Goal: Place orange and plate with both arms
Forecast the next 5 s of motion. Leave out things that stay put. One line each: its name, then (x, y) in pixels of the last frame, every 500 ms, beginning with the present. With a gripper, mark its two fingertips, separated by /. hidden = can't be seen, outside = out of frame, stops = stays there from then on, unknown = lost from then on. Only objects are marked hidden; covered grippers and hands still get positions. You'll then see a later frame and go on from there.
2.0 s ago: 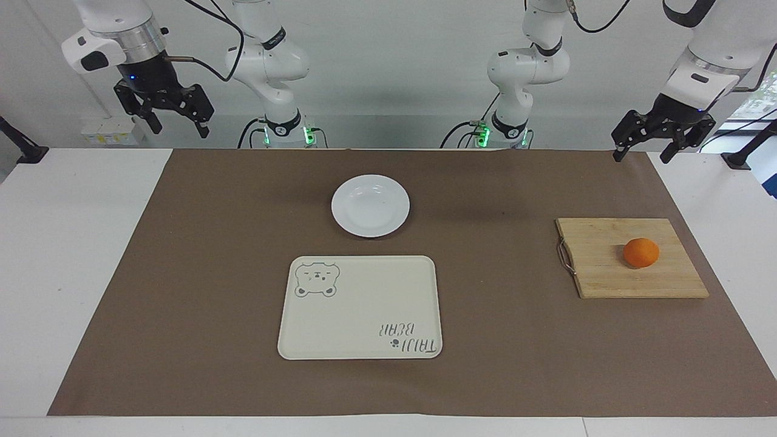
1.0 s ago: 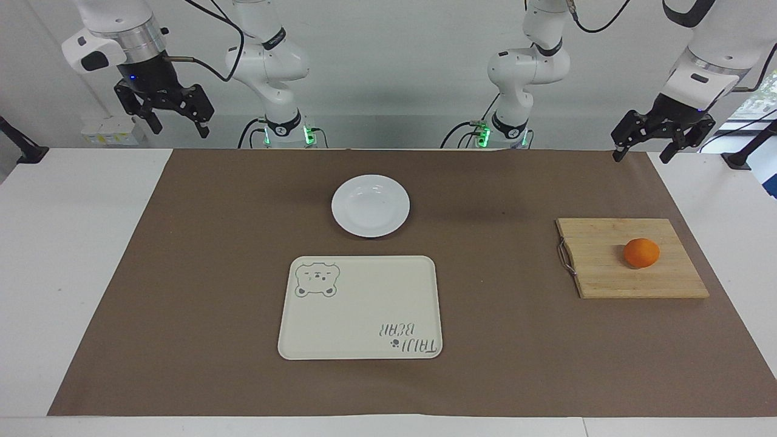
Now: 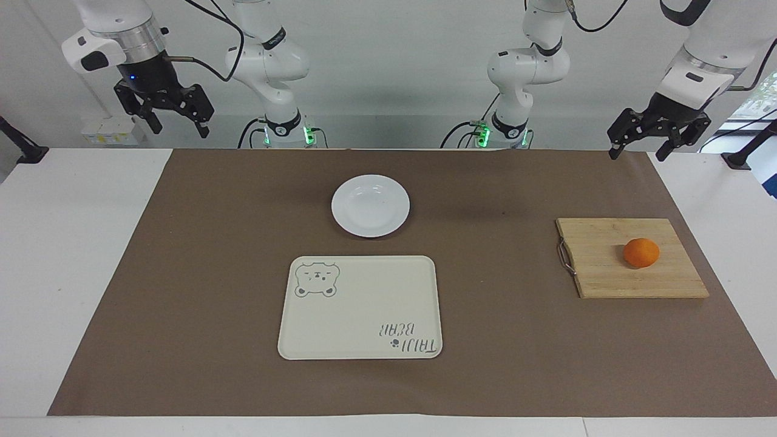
robot's left gripper: (617, 156)/(660, 157) (617, 156)/(660, 157) (617, 156)/(660, 157) (620, 156)/(664, 156) (635, 159)/(679, 159) (662, 185)/(705, 185) (653, 222)/(693, 224) (645, 242)/(682, 245) (646, 249)/(681, 251) (641, 254)/(676, 255) (629, 253)/(660, 254)

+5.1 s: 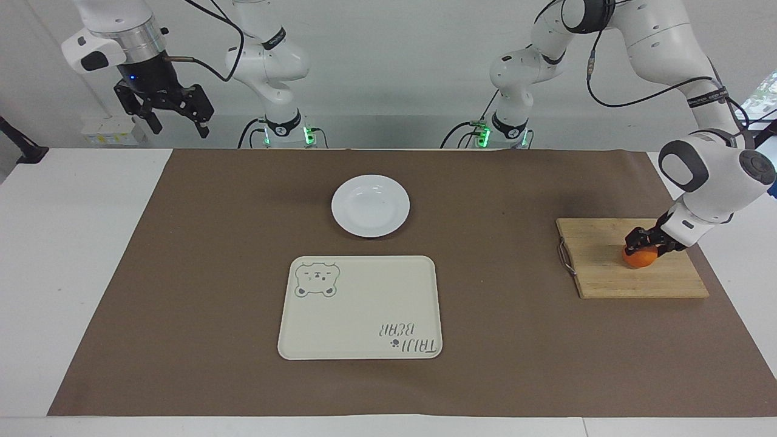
orange: (641, 252) (640, 251) (582, 248) (501, 237) (419, 218) (384, 200) (376, 196) stops
robot's left gripper: (630, 253)/(657, 255) (632, 252)/(659, 254) (573, 247)/(602, 254) (476, 234)/(504, 242) (398, 216)/(424, 223) (365, 192)/(388, 200) (358, 190)/(387, 200) (383, 210)/(415, 217) (474, 226)/(511, 232) (581, 181)/(624, 186) (622, 162)/(668, 166)
robot's right gripper: (160, 130)/(204, 134) (160, 130)/(204, 134) (160, 130)/(204, 134) (160, 130)/(204, 134) (160, 130)/(204, 134) (160, 130)/(204, 134) (161, 129)/(205, 133) (177, 130)/(219, 131) (236, 162)/(272, 156) (269, 179)/(298, 167) (290, 194)/(313, 180)

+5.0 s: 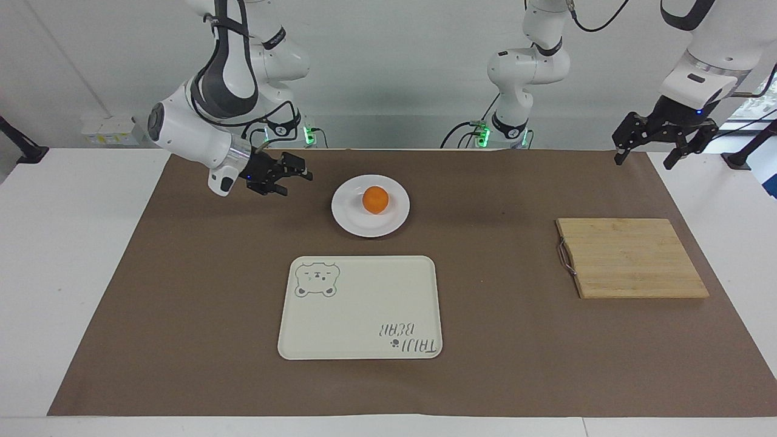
orange: (375, 199) (375, 199) (375, 199) (375, 199) (375, 199) (376, 199) (379, 199) (382, 200) (377, 203) (374, 233) (371, 296)
white plate: (370, 205) (370, 205) (370, 205) (370, 205) (370, 205) (371, 205) (374, 205) (374, 205) (370, 210) (365, 240) (365, 292)
robot's right gripper: (290, 195)/(313, 180) (308, 196)/(329, 184) (318, 200)/(338, 189) (329, 200)/(347, 189) (331, 198)/(349, 189) (341, 196)/(346, 193) (343, 194)/(344, 194) (341, 193)/(342, 192) (336, 195)/(336, 194) (331, 222)/(332, 221) (330, 266)/(331, 265)

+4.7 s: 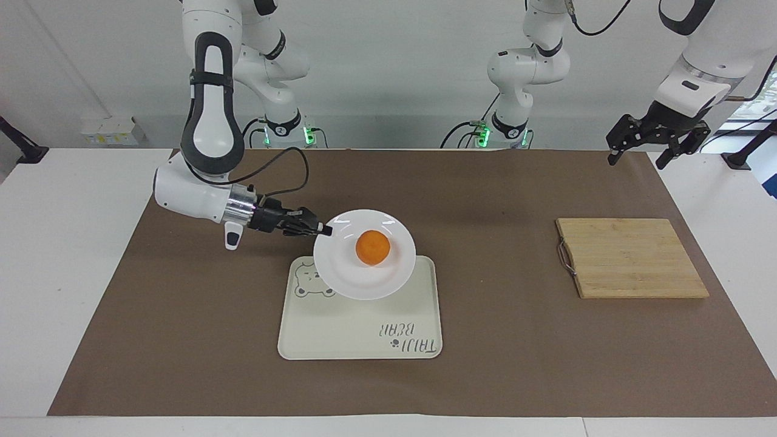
orange: (373, 248) (370, 319) (376, 329) (378, 312) (380, 298) (380, 294) stops
white plate: (364, 254) (366, 311) (384, 315) (374, 299) (367, 285) stops
robot's right gripper: (330, 232)/(331, 232) (333, 278)/(334, 278) (351, 285)/(352, 284) (343, 270)/(344, 270) (335, 264)/(336, 264) (332, 264)/(334, 263) (312, 268)/(326, 263) (255, 263)/(289, 255) (213, 243)/(255, 237) (181, 190)/(222, 192) (161, 161)/(202, 164)

